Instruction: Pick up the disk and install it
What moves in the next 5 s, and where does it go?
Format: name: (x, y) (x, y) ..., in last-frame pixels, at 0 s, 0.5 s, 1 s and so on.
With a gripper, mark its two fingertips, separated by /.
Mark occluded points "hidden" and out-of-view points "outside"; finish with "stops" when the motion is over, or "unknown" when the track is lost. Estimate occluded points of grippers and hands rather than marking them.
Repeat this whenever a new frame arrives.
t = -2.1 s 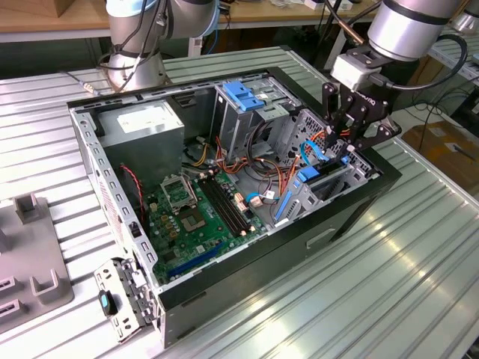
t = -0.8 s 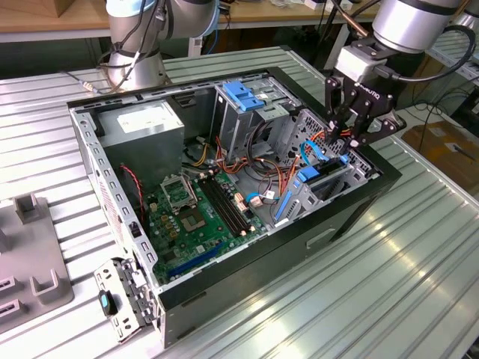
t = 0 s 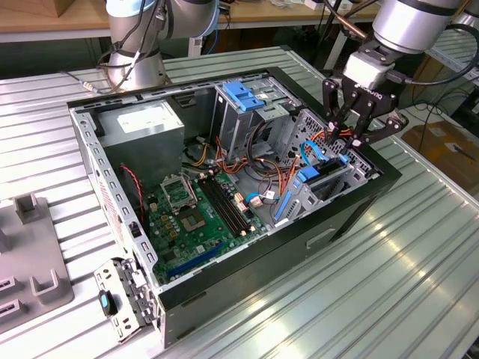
gripper: (334, 140)/(347, 149) (333, 140)/(347, 148) (333, 140)/(347, 147) (333, 141)/(347, 147) (332, 141)/(347, 146) (333, 141)/(347, 146) (335, 140)/(349, 145) (341, 137)/(356, 141) (343, 135)/(357, 140) (346, 134)/(360, 138) (350, 132)/(364, 137)

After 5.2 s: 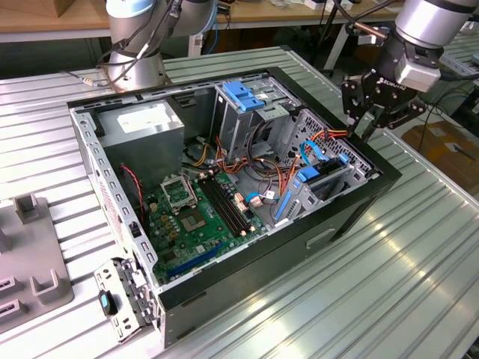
gripper: (351, 131)/(365, 136) (349, 128)/(363, 133) (349, 128)/(363, 132) (349, 128)/(362, 131) (349, 128)/(362, 131) (349, 128)/(362, 131) (351, 128)/(360, 130) stops

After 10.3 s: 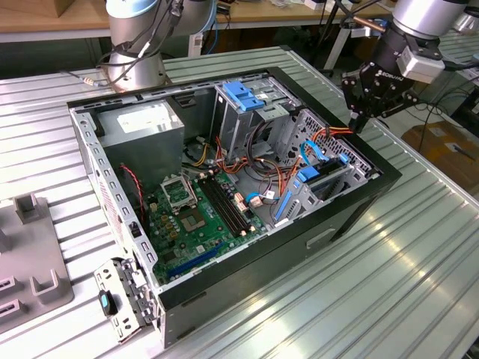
black SATA power connector: (355, 131) (353, 132) (352, 132) (350, 133) (349, 134) (344, 135) (339, 138) (338, 138) stops
gripper: (354, 126)/(357, 127) (353, 126)/(356, 127) (352, 127)/(355, 128) (351, 127)/(355, 128) (350, 128)/(354, 129) (343, 131)/(346, 132) (340, 132)/(344, 133) (340, 133)/(343, 135) stops

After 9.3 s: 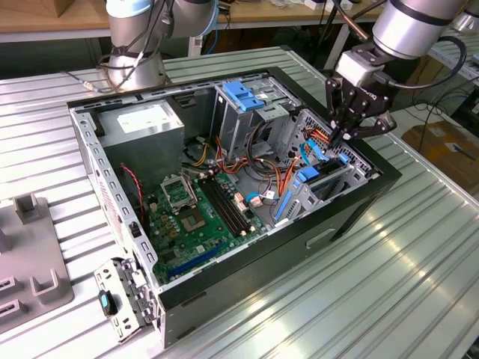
black SATA power connector: (332, 145) (332, 147) (332, 149) (332, 151) (332, 153) (332, 154) (332, 155) stops
gripper: (337, 140)/(339, 143) (337, 143)/(340, 145) (338, 145)/(341, 147) (337, 145)/(340, 148) (336, 146)/(339, 149) (336, 147)/(339, 150) (336, 148)/(338, 151) stops

